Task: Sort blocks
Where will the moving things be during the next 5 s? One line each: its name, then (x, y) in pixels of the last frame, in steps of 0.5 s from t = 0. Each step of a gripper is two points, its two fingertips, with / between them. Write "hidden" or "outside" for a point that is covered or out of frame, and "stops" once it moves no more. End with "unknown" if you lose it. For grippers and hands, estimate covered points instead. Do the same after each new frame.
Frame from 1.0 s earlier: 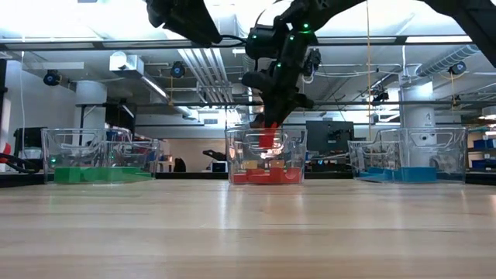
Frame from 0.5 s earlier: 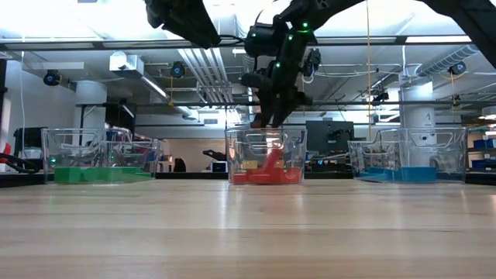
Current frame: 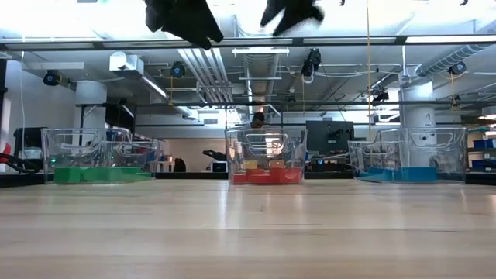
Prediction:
left gripper: (209, 48)/(222, 40) outside outside outside (118, 18)/(111, 0) (129, 46)/(122, 27) (140, 75)/(134, 56) (139, 84)/(138, 67) (139, 91)/(142, 75) stops
right gripper: (261, 26)/(274, 36) outside outside outside outside outside (401, 35)/(398, 31) (400, 40)/(397, 36) (398, 44)/(397, 40) stops

